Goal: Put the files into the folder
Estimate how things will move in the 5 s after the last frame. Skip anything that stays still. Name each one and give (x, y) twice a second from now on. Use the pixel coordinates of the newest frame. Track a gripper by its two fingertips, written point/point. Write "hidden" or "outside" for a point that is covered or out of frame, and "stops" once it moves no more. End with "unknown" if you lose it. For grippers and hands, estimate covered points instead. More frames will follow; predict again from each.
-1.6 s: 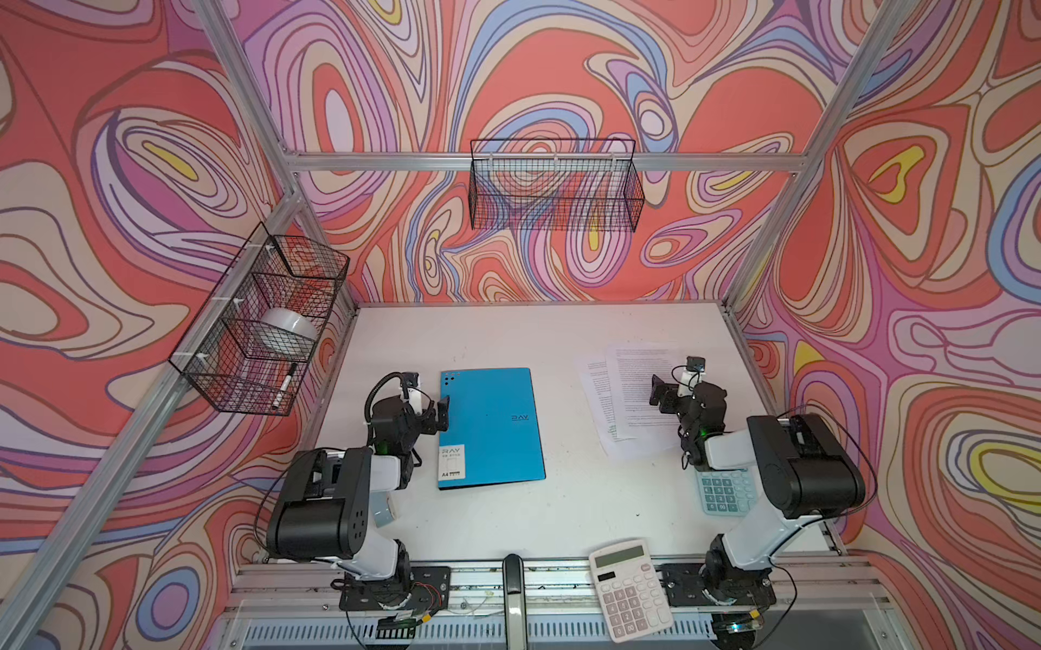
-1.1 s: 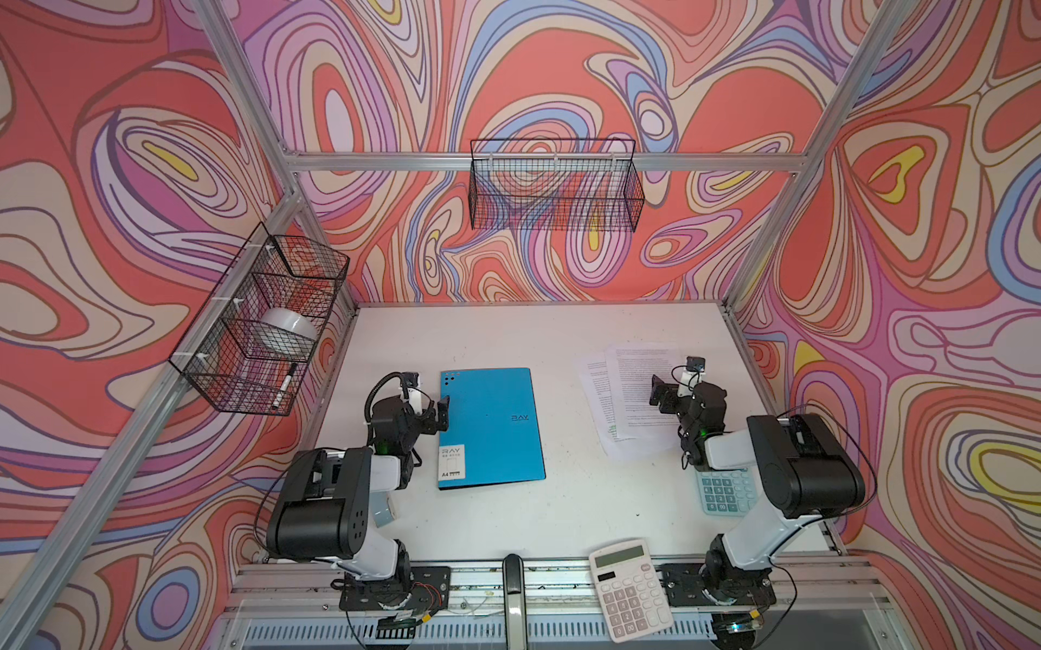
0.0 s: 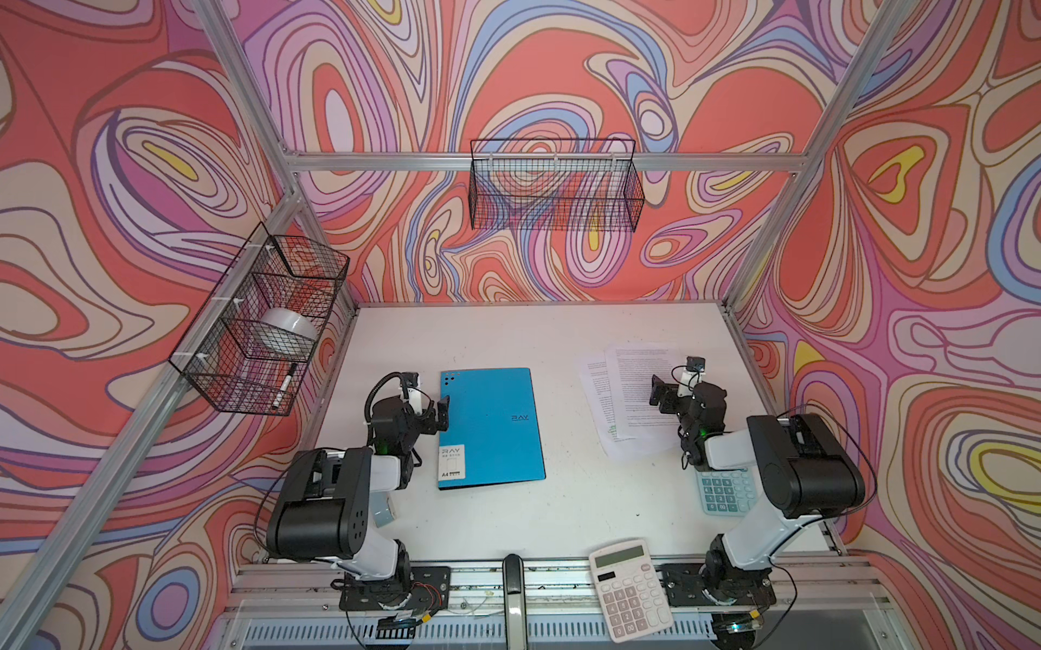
blue folder with black interior: (491, 427) (491, 427) (491, 427) (491, 427) (491, 427) (491, 427) (493, 421) (494, 412) stops
robot's left gripper: (409, 395)/(447, 398) (409, 395)/(447, 398) (405, 367)/(444, 375) (429, 377)/(460, 408) (442, 469)/(448, 517) (456, 447)/(464, 489) (458, 437)/(469, 476) (461, 427)/(474, 464) (462, 423)/(475, 458) (461, 423)/(474, 458) (451, 434)/(464, 473)
robot's right gripper: (654, 377)/(690, 380) (654, 377)/(690, 380) (671, 338)/(710, 346) (641, 326)/(668, 341) (591, 379)/(623, 387) (590, 385)/(621, 395) (575, 392)/(604, 401) (552, 423)/(577, 430) (537, 447)/(560, 454) (525, 444)/(546, 450) (519, 435)/(538, 443)

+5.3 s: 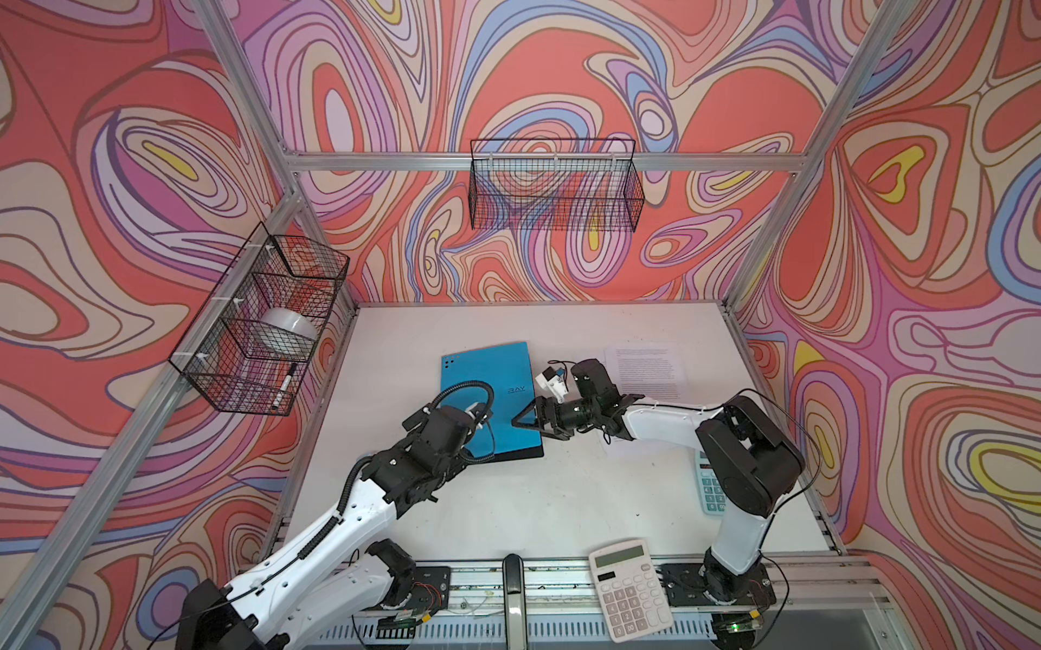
robot's left gripper: (429, 411)/(457, 446) (417, 337)/(462, 354) (444, 337)/(485, 342) (443, 344)/(480, 346) (439, 347)/(454, 349) (431, 352)/(432, 352) (427, 361)/(428, 360) (431, 370)/(432, 370) stops
robot's right gripper: (512, 423)/(530, 431) (479, 404)/(496, 410) (458, 391)/(474, 398) (447, 385)/(459, 396) (445, 381)/(455, 394) (462, 396)/(484, 404) (484, 409)/(503, 412) (483, 423)/(494, 425) (476, 439)/(483, 439) stops

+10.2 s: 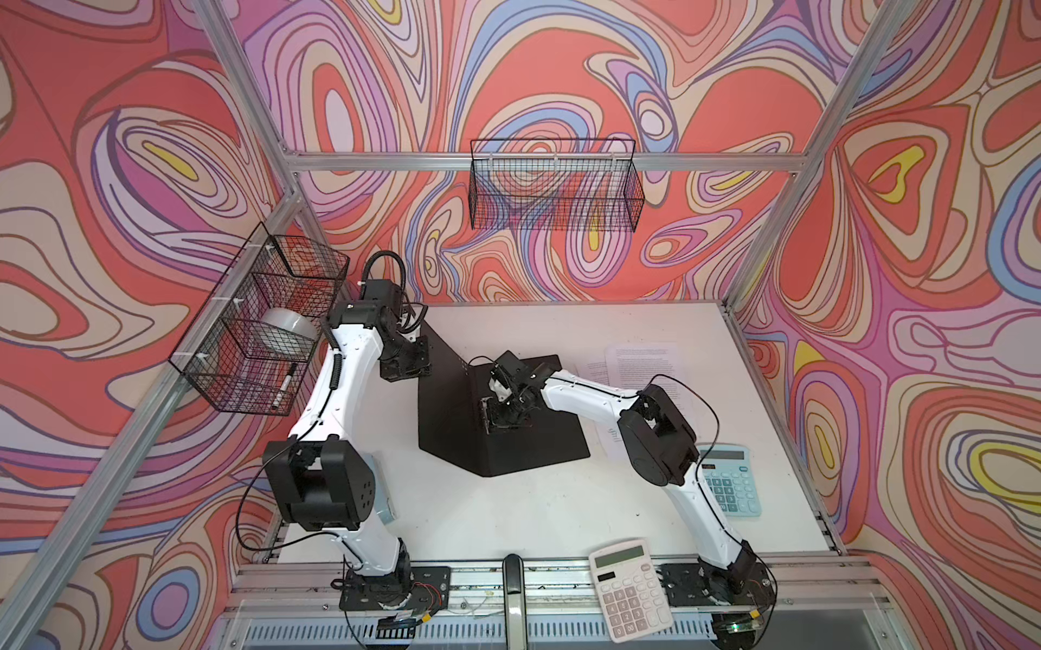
blue folder with black interior: (494, 406) (494, 405) (494, 405) (493, 406) (493, 406) (493, 406) (490, 408) (483, 410) (475, 416) stops
robot's left gripper: (427, 373)/(428, 373) (428, 372)/(429, 372) (428, 371)/(429, 370) (428, 370)/(429, 370) (428, 370)/(430, 369) (428, 370)/(429, 370) (427, 370)/(429, 370) (418, 367)/(432, 364) (385, 371)/(428, 365) (399, 359)/(443, 358) (468, 372)/(503, 379)
robot's right gripper: (492, 429)/(493, 429) (489, 422)/(490, 422) (488, 415)/(488, 415) (480, 400)/(486, 401) (492, 417)/(495, 417) (474, 416)/(477, 417) (477, 379)/(483, 382) (494, 367)/(503, 371) (556, 371)/(575, 373) (671, 379)/(696, 390) (683, 398)/(705, 409)

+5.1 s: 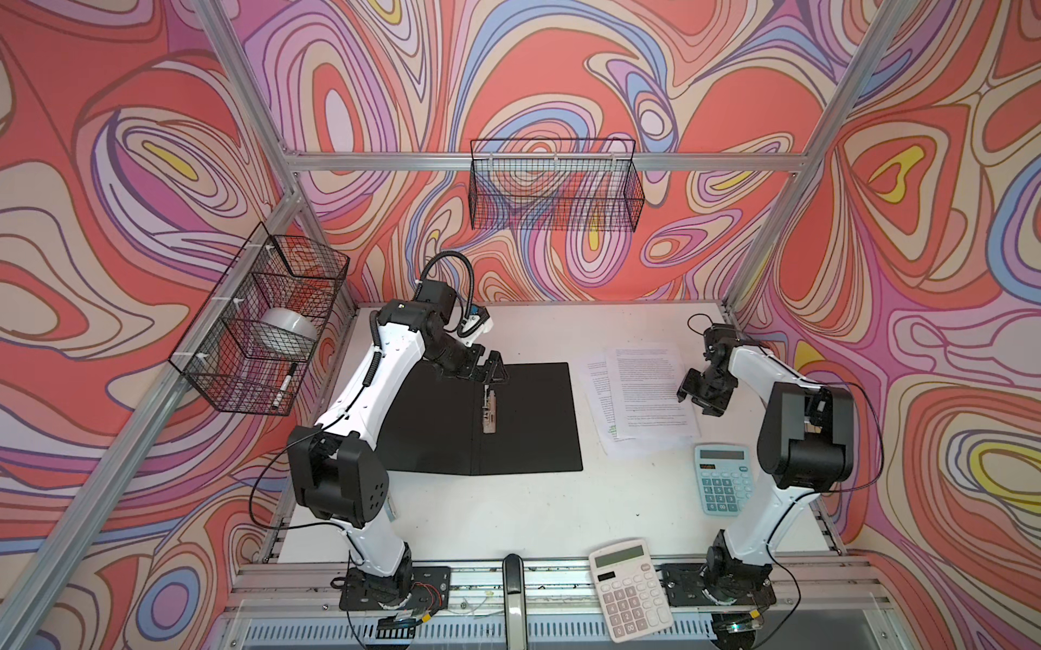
printed paper sheet: (651, 393) (649, 389) (648, 385) (649, 371) (630, 349) (583, 357) (540, 405) (535, 408) stops
robot's left gripper: (472, 375)/(506, 380) (482, 380)/(513, 386) (496, 378)/(527, 384) (490, 368)/(523, 375) (462, 354)/(500, 361) (434, 345)/(474, 347) (436, 346)/(475, 347) stops
robot's right gripper: (681, 401)/(703, 412) (677, 409)/(693, 417) (684, 412)/(684, 413) (684, 384)/(685, 384) (635, 351)/(636, 351) (581, 361)/(582, 361) (571, 415)/(571, 415) (564, 433)/(564, 433) (562, 431)/(573, 437) (568, 421)/(576, 424) (561, 439)/(564, 440)

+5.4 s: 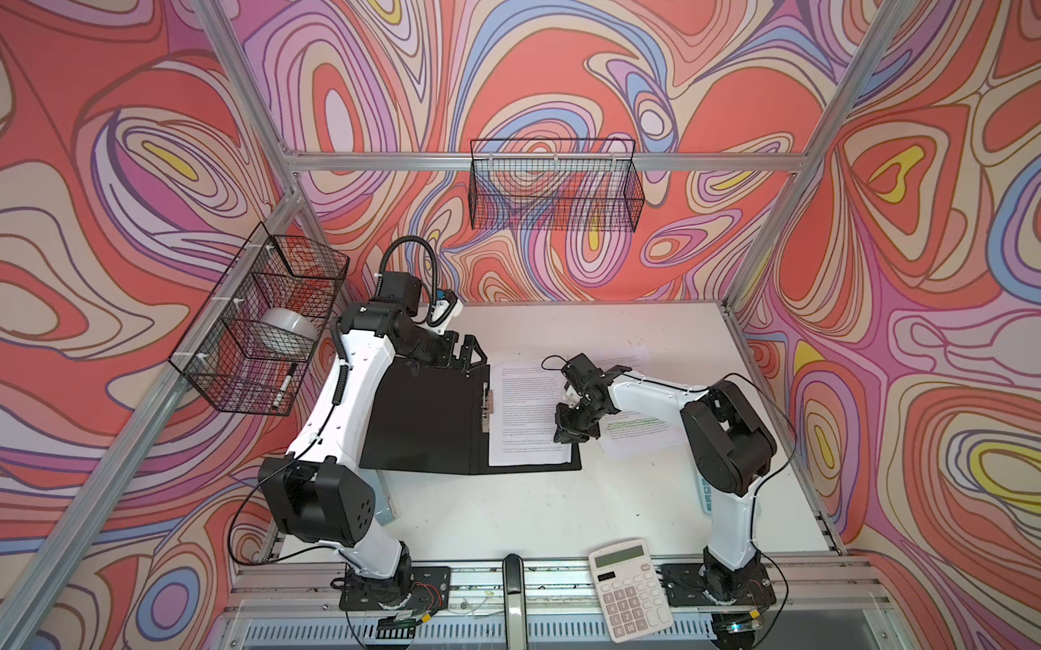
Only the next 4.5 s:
robot's left gripper: (449, 359)/(485, 361) (487, 378)/(520, 387) (511, 399)/(541, 410) (506, 403)/(538, 414) (509, 397)/(541, 407) (512, 396)/(544, 405) (512, 397)/(544, 405) (511, 410)/(544, 417) (504, 401)/(537, 410) (473, 374)/(510, 384)
robot's right gripper: (555, 440)/(561, 441) (559, 417)/(570, 420) (571, 397)/(580, 403) (576, 425)/(586, 433) (569, 459)/(584, 463) (571, 466)/(587, 467) (572, 461)/(587, 461) (584, 448)/(595, 448) (573, 428)/(579, 428) (571, 421)/(573, 422)

